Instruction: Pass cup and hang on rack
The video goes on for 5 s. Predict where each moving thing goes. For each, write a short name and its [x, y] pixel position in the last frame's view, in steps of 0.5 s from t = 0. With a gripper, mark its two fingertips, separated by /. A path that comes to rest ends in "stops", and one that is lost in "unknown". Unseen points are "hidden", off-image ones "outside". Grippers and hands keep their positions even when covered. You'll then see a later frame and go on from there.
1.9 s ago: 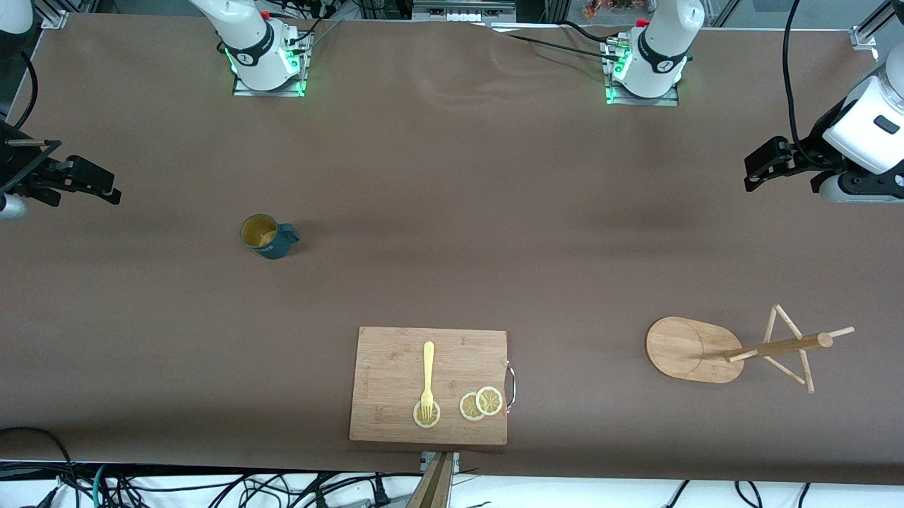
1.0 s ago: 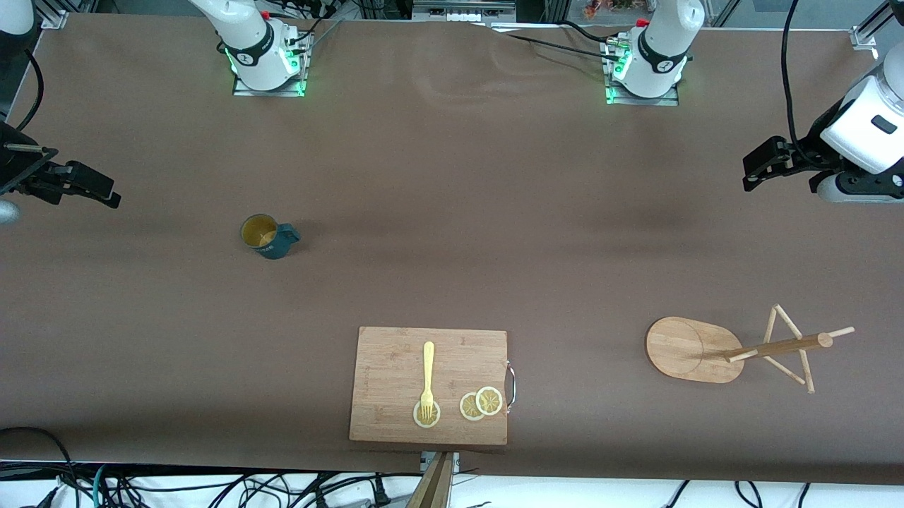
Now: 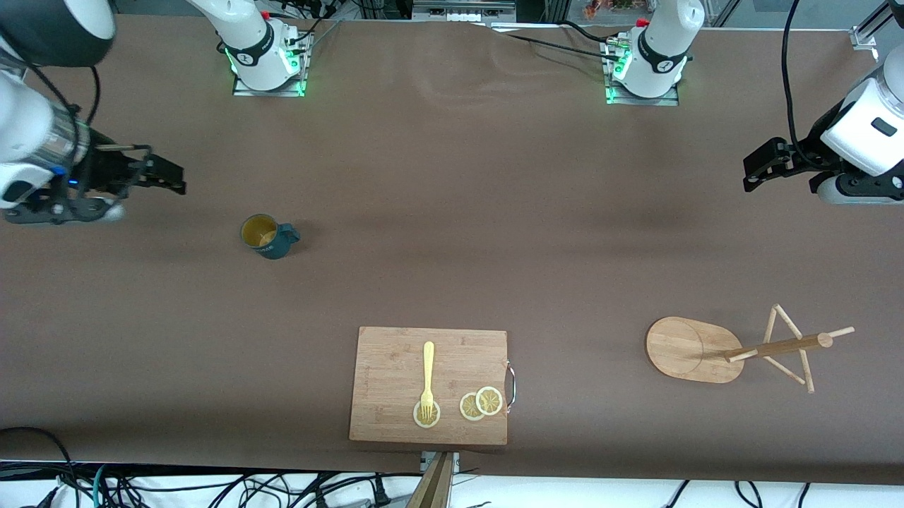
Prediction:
teal cup with yellow interior: [268, 237] [268, 237] [268, 237] [268, 237] [268, 237] [270, 237] [272, 233] [333, 226] [444, 229] [506, 235] [507, 237]
robot's right gripper: [132, 192]/[184, 189] [171, 206]/[219, 202] [212, 228]/[253, 225] [216, 229]/[256, 226] [229, 230]/[256, 229] [244, 234]/[245, 234] [239, 232]/[241, 232] [295, 221]/[296, 221] [422, 223]/[423, 223] [485, 227]/[486, 227] [483, 233]/[496, 234]

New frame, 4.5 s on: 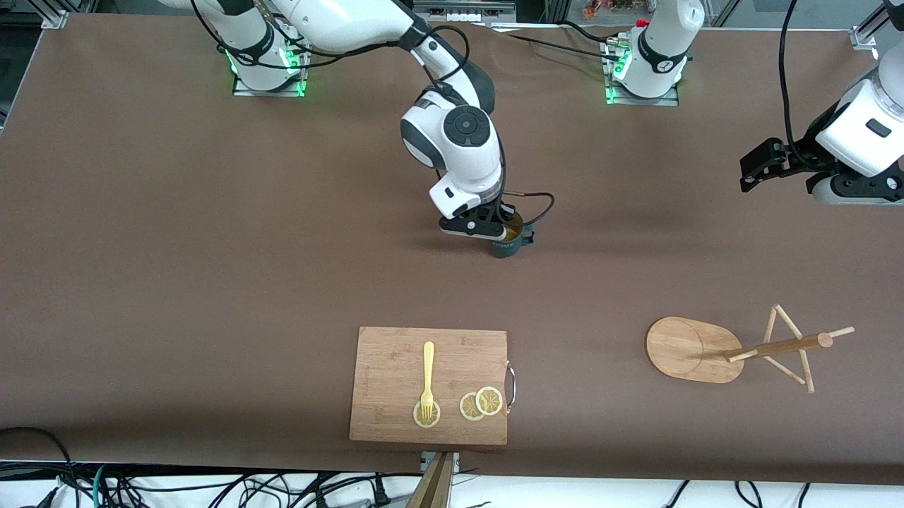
robot's left gripper: [745, 185]/[805, 186] [742, 184]/[801, 186] [731, 206]/[788, 207] [729, 188]/[781, 187] [707, 198]/[750, 201] [681, 206]/[715, 220] [652, 214]/[675, 238] [616, 214]/[627, 246] [596, 227]/[600, 263] [577, 245]/[582, 282] [554, 254]/[559, 291]
robot's right gripper: [485, 227]/[487, 227] [483, 233]/[497, 234] [451, 220]/[494, 226] [335, 230]/[385, 238] [204, 259]/[259, 265] [100, 252]/[152, 248] [85, 223]/[135, 216] [112, 202]/[160, 202] [41, 168]/[95, 173] [59, 166]/[113, 170] [55, 169]/[110, 173]

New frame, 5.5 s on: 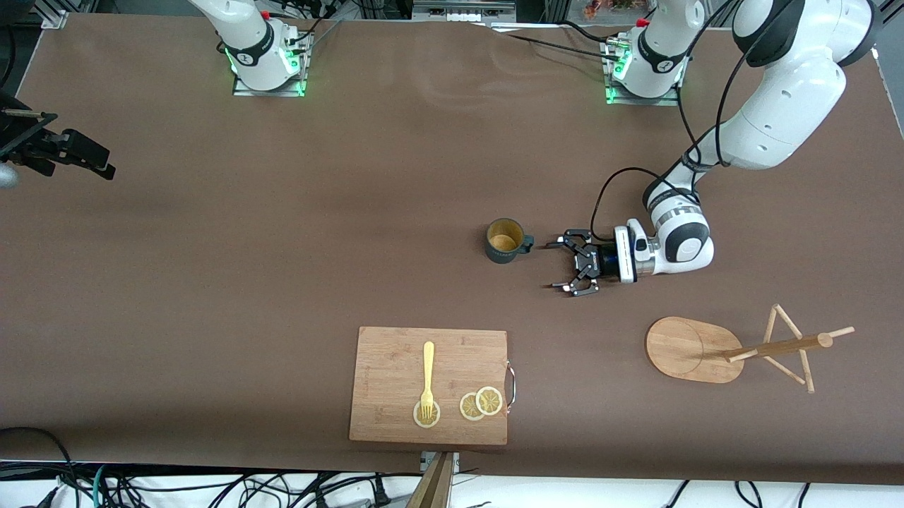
teal cup with yellow interior: [507, 240] [507, 240] [507, 240] [505, 239] [512, 244] [556, 252] [639, 255] [703, 244] [724, 239] [745, 245] [767, 275]
robot's left gripper: [546, 247]/[550, 284] [532, 228]/[534, 265] [525, 223]/[526, 258] [515, 228]/[516, 254] [521, 242]/[521, 250] [567, 246]/[568, 255] [649, 243]/[650, 251] [709, 229]/[708, 238] [747, 216]/[742, 224] [753, 226]/[745, 231] [781, 257]/[770, 259]

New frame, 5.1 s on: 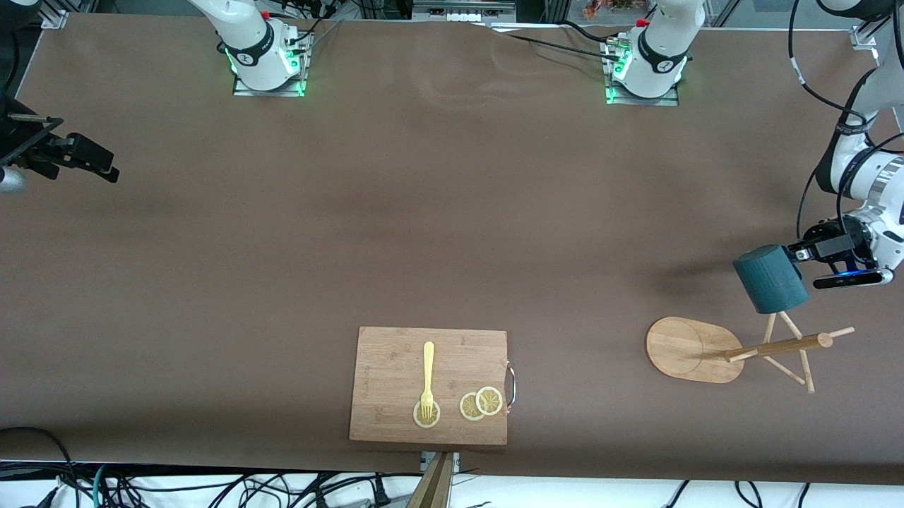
teal cup with yellow interior: [771, 278] [772, 285] [773, 293] [775, 302] [777, 309] [776, 311] [772, 313] stops
robot's left gripper: [784, 259]/[774, 261] [786, 267]/[775, 268] [787, 275]/[776, 275] [791, 286]/[780, 285] [793, 291]/[782, 290] [794, 293]/[783, 292] [792, 295]/[778, 293] [819, 291]/[777, 290] [834, 267]/[797, 272] [845, 249]/[831, 256] [862, 202]/[890, 215]

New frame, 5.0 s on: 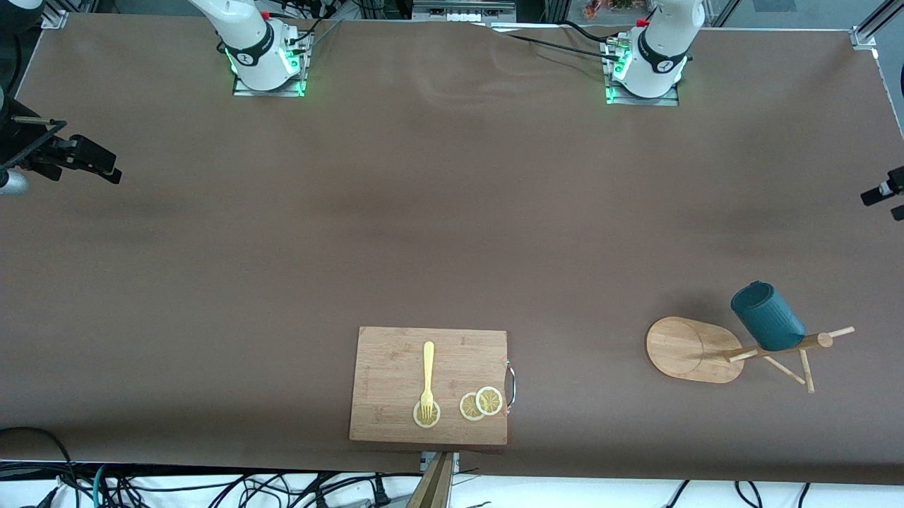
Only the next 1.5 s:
robot's left gripper: [862, 200]/[891, 213] [822, 156]/[873, 157] [800, 156]/[852, 148] [798, 157]/[850, 148]

